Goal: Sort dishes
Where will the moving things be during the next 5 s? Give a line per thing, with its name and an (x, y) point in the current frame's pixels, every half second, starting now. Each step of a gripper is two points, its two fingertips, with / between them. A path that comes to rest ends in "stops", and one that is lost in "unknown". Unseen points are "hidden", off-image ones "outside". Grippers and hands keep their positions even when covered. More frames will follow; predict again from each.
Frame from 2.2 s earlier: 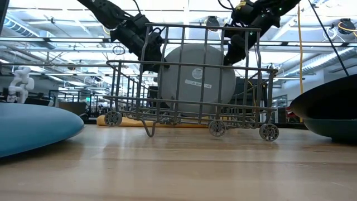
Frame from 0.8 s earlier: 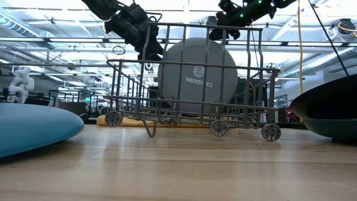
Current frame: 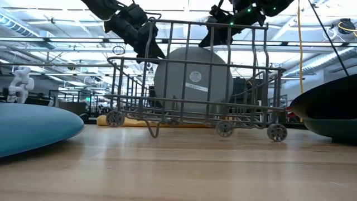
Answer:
blue plate: (7, 129) (7, 129) (7, 129) (7, 129) (7, 129) (7, 129) (7, 129) (9, 128) (20, 126) (22, 133) (22, 133)
robot's left gripper: (162, 63)/(165, 57) (158, 36)/(159, 29) (148, 28)/(148, 18) (114, 58)/(111, 46) (64, 55)/(53, 39) (2, 73)/outside outside outside outside outside outside
robot's right gripper: (199, 48)/(199, 48) (198, 40)/(198, 40) (207, 19)/(210, 24) (224, 5)/(222, 14) outside/(195, 0) outside outside outside outside outside outside

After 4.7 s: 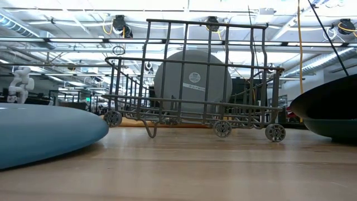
wire dish rack: (194, 84) (194, 84) (194, 84) (194, 84) (194, 84) (199, 85) (205, 85) (207, 85) (210, 85) (218, 86) (225, 86)
blue plate: (22, 133) (22, 133) (22, 133) (22, 133) (22, 133) (28, 134) (36, 132) (44, 126) (51, 119) (63, 112) (75, 109)

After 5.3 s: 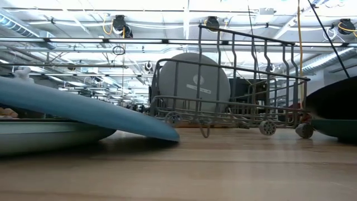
gray plate: (194, 87) (193, 87) (193, 87) (193, 87) (193, 87) (193, 87) (193, 87) (193, 87) (200, 88) stops
wire dish rack: (228, 86) (230, 86) (231, 87) (232, 87) (233, 87) (234, 87) (234, 88) (234, 88) (240, 89) stops
blue plate: (80, 109) (86, 104) (92, 100) (100, 94) (110, 88) (119, 84) (122, 82) (122, 81) (108, 72) (106, 24) (112, 1)
pale green plate: (32, 137) (33, 137) (33, 137) (33, 137) (33, 137) (33, 137) (33, 137) (33, 137) (25, 136) (22, 136) (21, 136)
robot's left gripper: outside outside outside (10, 72)/(11, 55) (28, 60)/(28, 43) (58, 45)/(60, 29) (66, 47)/(71, 25) (85, 51)/(92, 31) (85, 37)/(86, 36) outside outside
robot's right gripper: outside outside outside outside (97, 35)/(104, 41) (97, 41)/(104, 47) (97, 41)/(105, 47) (97, 41)/(105, 47) (97, 40)/(104, 46) outside outside

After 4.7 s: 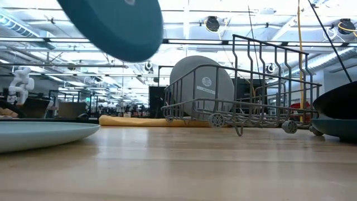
gray plate: (202, 88) (202, 88) (202, 88) (202, 87) (203, 85) (191, 86) (187, 86) stops
wire dish rack: (242, 90) (242, 90) (242, 90) (241, 89) (234, 85) (208, 85) (199, 84) (196, 83) stops
blue plate: (107, 1) (115, 0) (139, 0) (143, 0) (143, 0) (143, 0) (145, 0) (147, 0) (157, 15) (169, 34) (181, 52)
robot's left gripper: outside outside outside outside outside outside outside outside outside (144, 5)/(144, 5) (159, 29)/(159, 29)
robot's right gripper: outside (250, 8)/(242, 10) (249, 32)/(243, 32) (235, 52)/(233, 52) (199, 42)/(198, 42) (164, 38)/(164, 38) (150, 22)/(150, 28) outside outside outside outside

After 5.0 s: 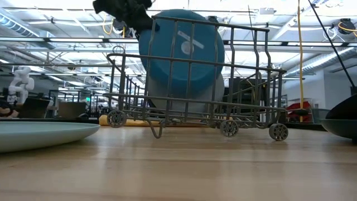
gray plate: (186, 85) (186, 85) (186, 85) (187, 85) (191, 85) (193, 85) (194, 85) (194, 85) hidden hidden hidden
blue plate: (181, 52) (183, 58) (184, 64) (186, 68) (190, 68) (193, 69) (194, 72) (196, 75) (199, 78) stops
robot's left gripper: (159, 29)/(159, 29) (161, 36)/(161, 35) (162, 41)/(162, 40) (164, 48)/(164, 48) (165, 49)/(165, 49) (167, 42)/(167, 41) (169, 48)/(169, 48) (171, 56)/(171, 56) (174, 61)/(172, 58) (175, 47)/(173, 43) (175, 43)/(175, 41)

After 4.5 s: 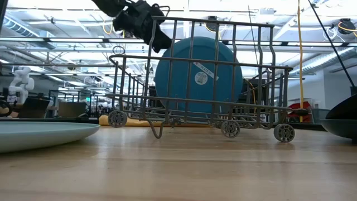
pale green plate: (21, 136) (21, 136) (21, 136) (21, 136) (21, 136) (21, 136) (21, 136) (21, 136) (21, 136) (21, 136) (26, 98)
robot's left gripper: (175, 47)/(173, 43) (175, 43)/(175, 41) (178, 20)/(175, 15) (182, 40)/(182, 38) (173, 49)/(175, 49) (152, 27)/(152, 23) (91, 48)/(88, 42) (68, 76)/(61, 73) (58, 114)/(47, 114) (58, 129)/(43, 131) (54, 136)/(52, 136)

